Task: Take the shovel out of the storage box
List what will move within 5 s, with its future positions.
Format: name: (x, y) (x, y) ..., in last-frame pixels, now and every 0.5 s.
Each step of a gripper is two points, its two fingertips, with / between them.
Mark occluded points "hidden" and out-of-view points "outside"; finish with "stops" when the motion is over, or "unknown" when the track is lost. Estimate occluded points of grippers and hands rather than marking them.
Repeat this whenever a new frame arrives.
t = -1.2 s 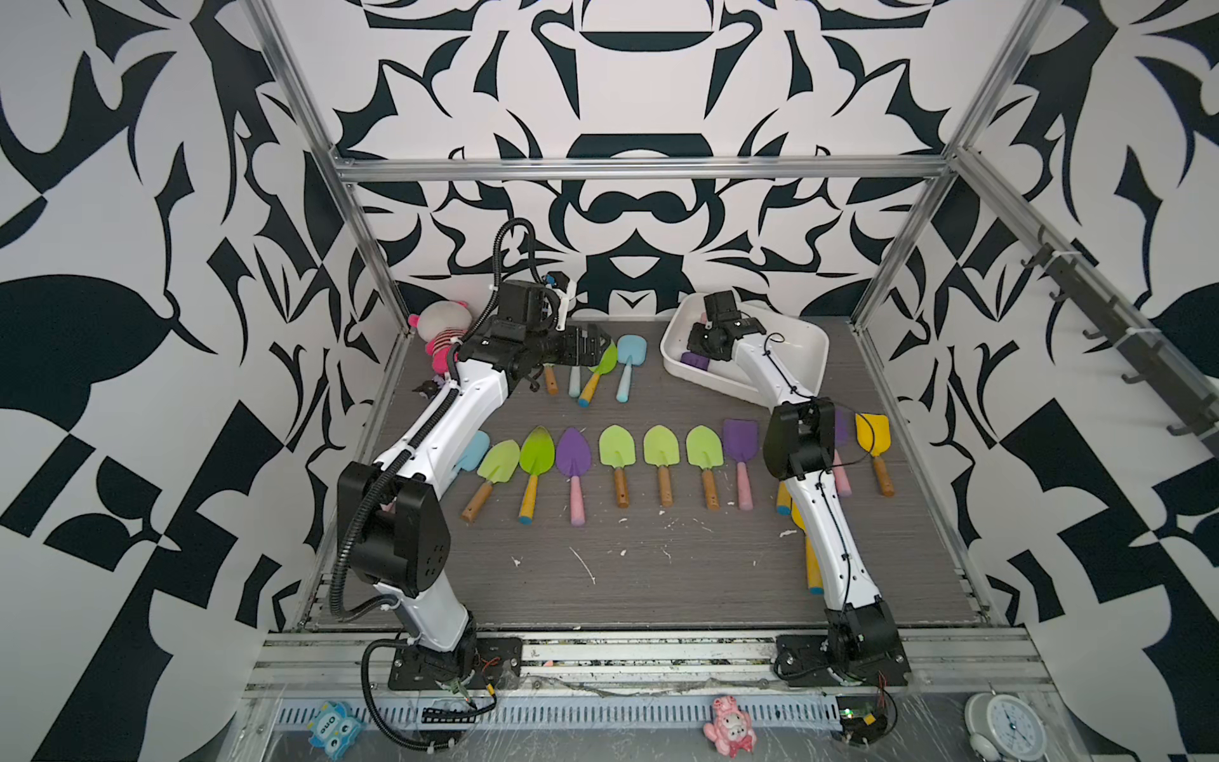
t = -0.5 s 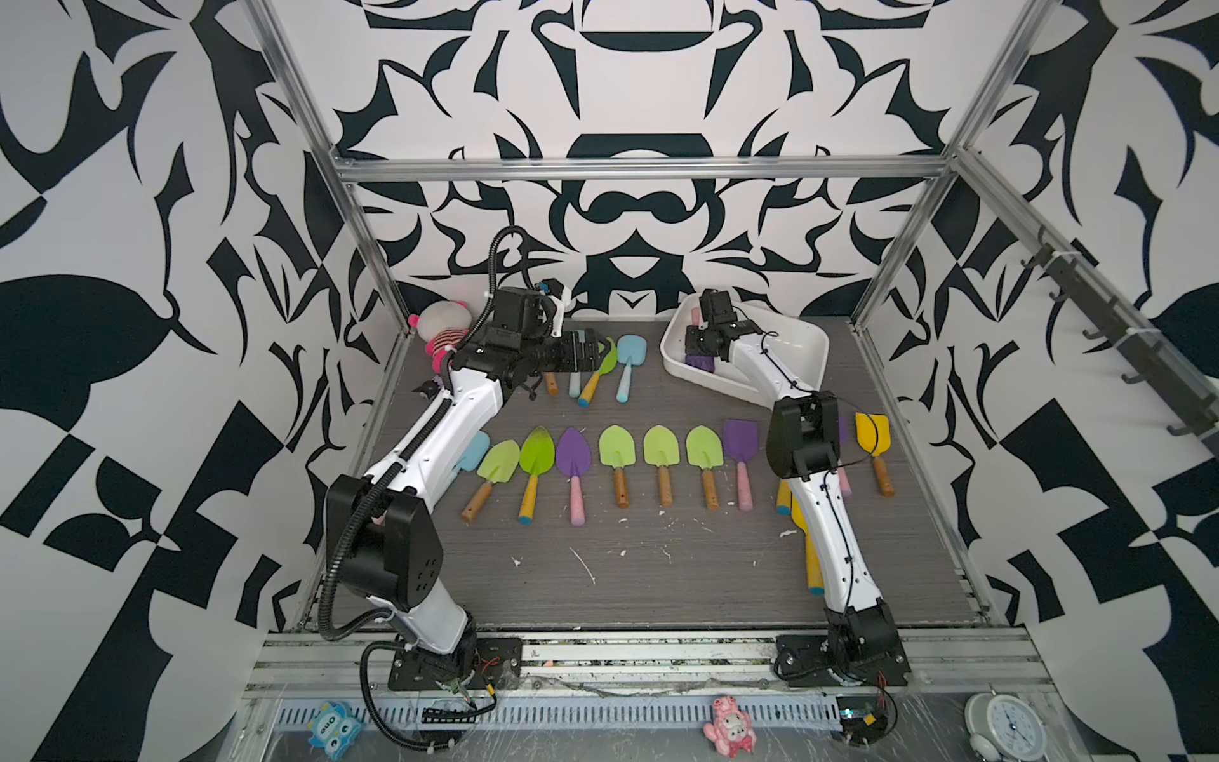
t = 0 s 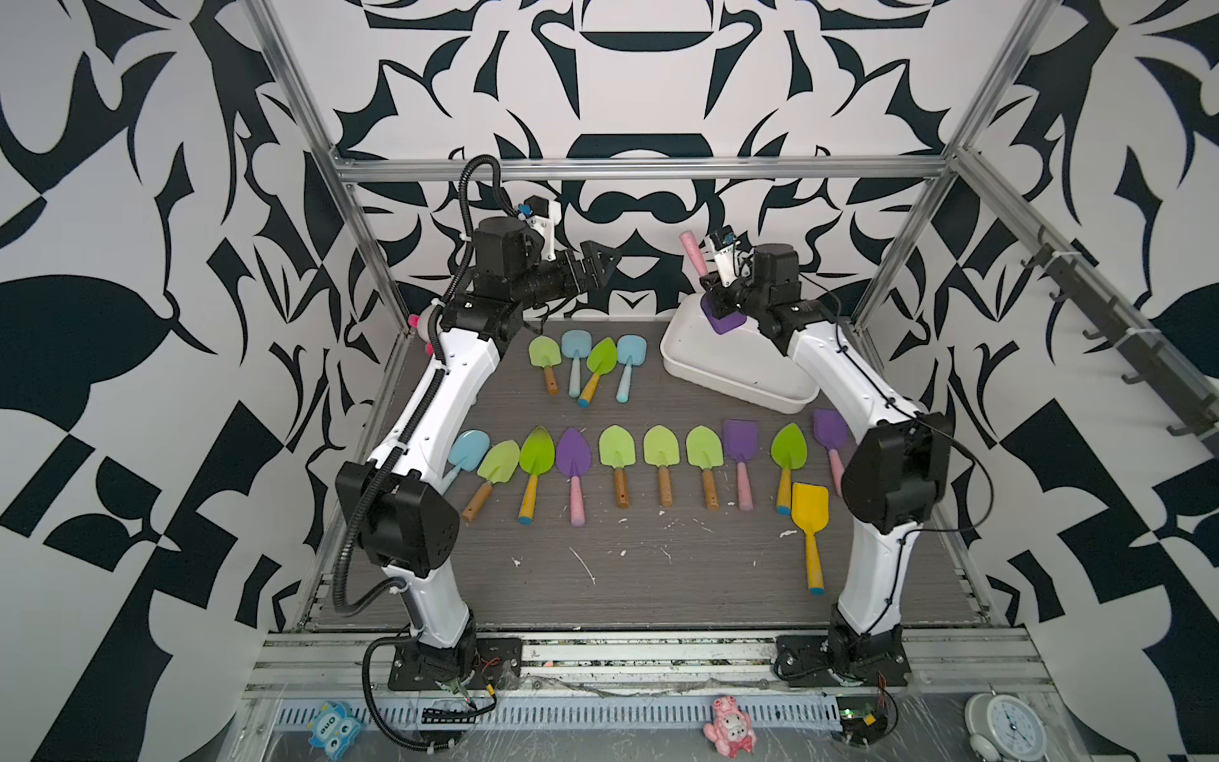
purple shovel with pink handle: (712, 286) (676, 362) (696, 456) (711, 526) (713, 544) (709, 544) (706, 539) (705, 539) (706, 541) (708, 546) (710, 550)
robot's left gripper: (580, 267)/(616, 255) (590, 309)/(623, 298) (574, 365)/(608, 370) (576, 372)/(608, 379) (582, 420)/(611, 423) (584, 416)/(614, 419) (584, 415)/(614, 419) (576, 411)/(605, 414) (572, 419)/(601, 422) stops
robot's right gripper: (700, 281)/(705, 278) (668, 360)/(671, 354) (681, 462)/(681, 455) (698, 533)/(693, 526) (708, 554)/(703, 548) (705, 555)/(694, 543) (694, 546)/(684, 514) (646, 514)/(646, 514) (649, 543)/(649, 543) (667, 568)/(667, 568) (686, 576)/(686, 576)

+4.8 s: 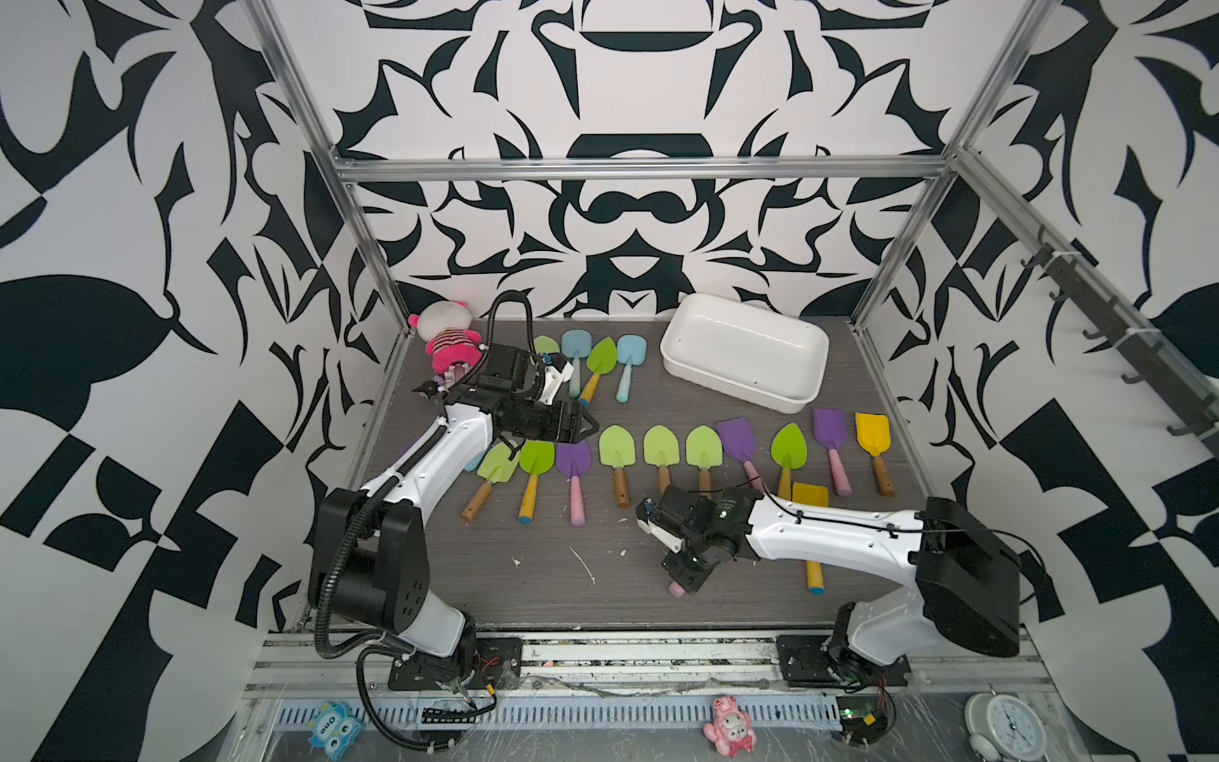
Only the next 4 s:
robot's left gripper: (567, 426)/(596, 428) (564, 424)/(594, 426) (485, 393)/(530, 390) (462, 433)/(506, 426) (484, 449)/(528, 447) (471, 453)/(518, 448) (465, 455)/(514, 450) (465, 456)/(514, 450) (463, 465)/(509, 459)
robot's right gripper: (678, 570)/(678, 569) (694, 577)/(694, 577) (699, 473)/(738, 456) (757, 444)/(801, 453) (695, 530)/(733, 542) (690, 570)/(726, 578) (699, 579)/(727, 583) (709, 578)/(741, 581) (759, 471)/(810, 469)

